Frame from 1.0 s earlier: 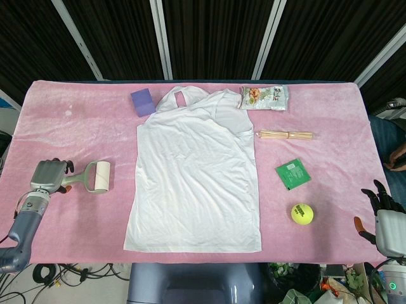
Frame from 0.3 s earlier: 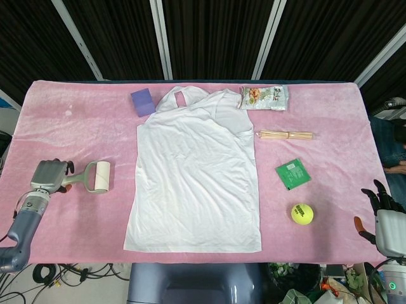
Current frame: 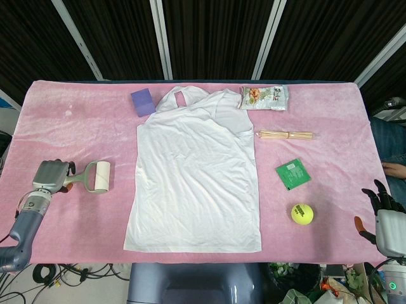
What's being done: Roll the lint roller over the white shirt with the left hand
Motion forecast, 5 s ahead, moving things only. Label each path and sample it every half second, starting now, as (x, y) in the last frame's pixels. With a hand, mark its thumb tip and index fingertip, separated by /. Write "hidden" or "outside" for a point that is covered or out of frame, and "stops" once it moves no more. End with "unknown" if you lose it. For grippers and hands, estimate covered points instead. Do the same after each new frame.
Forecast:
green-handled lint roller: (86, 178) (86, 178) (86, 177) (95, 166) (130, 165) (160, 175) (157, 180) (174, 180) (186, 180) (160, 176) (156, 174)
left robot hand: (72, 184)/(73, 174) (72, 185)/(72, 175) (72, 182)/(74, 173) (83, 173)/(83, 163) (117, 170)/(119, 160) (146, 179)/(149, 170) (144, 184)/(147, 174) (162, 184)/(165, 174) (172, 184)/(176, 174) (145, 180)/(148, 171) (142, 179)/(146, 169)

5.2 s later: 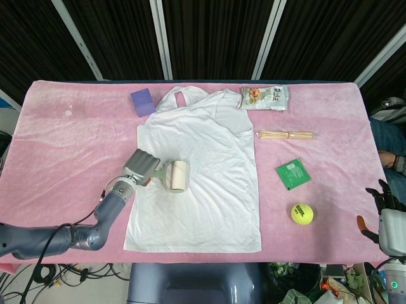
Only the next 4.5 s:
green-handled lint roller: (162, 175) (191, 179) (164, 175) (147, 172) (123, 170) (97, 171) (98, 180) stops
left robot hand: (150, 179)/(154, 170) (176, 183)/(180, 174) (149, 179)/(153, 170) (132, 175)/(136, 165) (110, 176)/(113, 165) (85, 179)/(86, 168) (85, 186)/(87, 176) (84, 187)/(88, 173) (77, 196)/(89, 156) (56, 206)/(55, 161)

